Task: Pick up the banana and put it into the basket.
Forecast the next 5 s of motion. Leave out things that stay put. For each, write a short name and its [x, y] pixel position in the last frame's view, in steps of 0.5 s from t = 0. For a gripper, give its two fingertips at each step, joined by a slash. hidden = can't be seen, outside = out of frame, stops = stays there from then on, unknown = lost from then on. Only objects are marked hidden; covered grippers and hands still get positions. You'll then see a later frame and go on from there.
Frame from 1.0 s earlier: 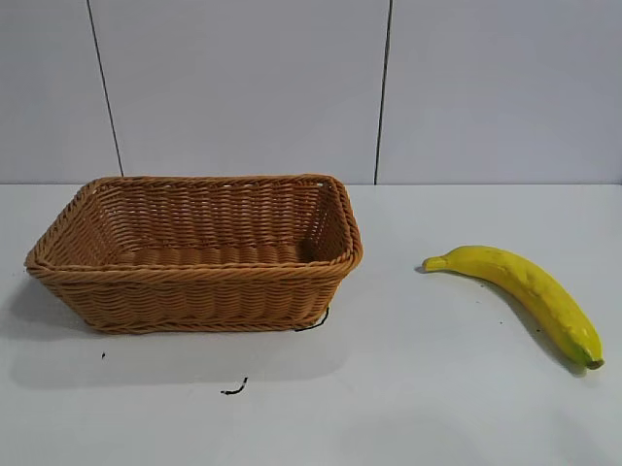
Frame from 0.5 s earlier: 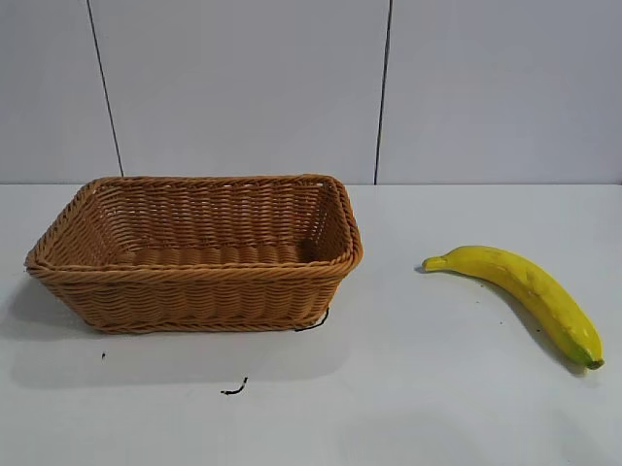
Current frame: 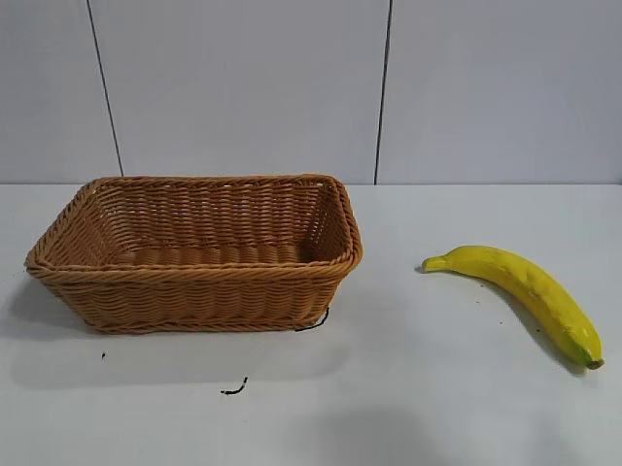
yellow banana: [529, 292] [529, 292] [529, 292] [529, 292] [528, 292] [523, 292] [530, 215] [539, 127] [420, 62] [256, 73] [215, 179]
black robot gripper: outside outside [540, 139]/[619, 127] [508, 228]/[586, 215] [490, 294]/[565, 281] [509, 297]/[551, 288] [520, 221]/[560, 212] [530, 135]/[572, 124] [415, 72]/[454, 57] [257, 88]/[288, 66] [216, 189]/[236, 169]

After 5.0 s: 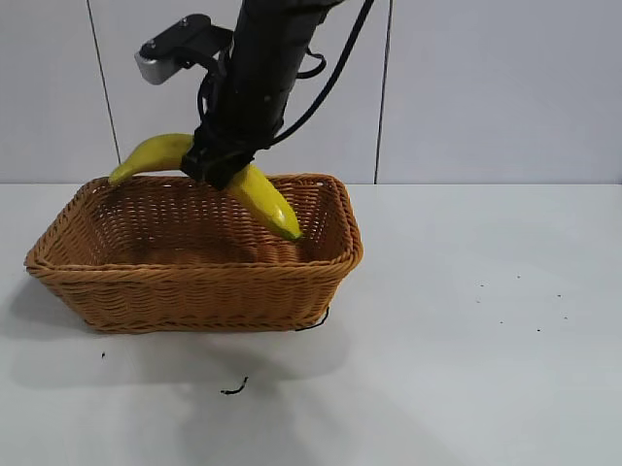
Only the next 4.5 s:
yellow banana: [215, 179] [208, 187] [213, 242] [220, 250] stops
black robot gripper: [216, 189]/[236, 169] [210, 196]/[232, 174] [202, 210]/[258, 163] [250, 134]/[324, 108] [422, 113]/[499, 105] [493, 142]/[563, 135] [558, 170]/[620, 163] outside outside outside

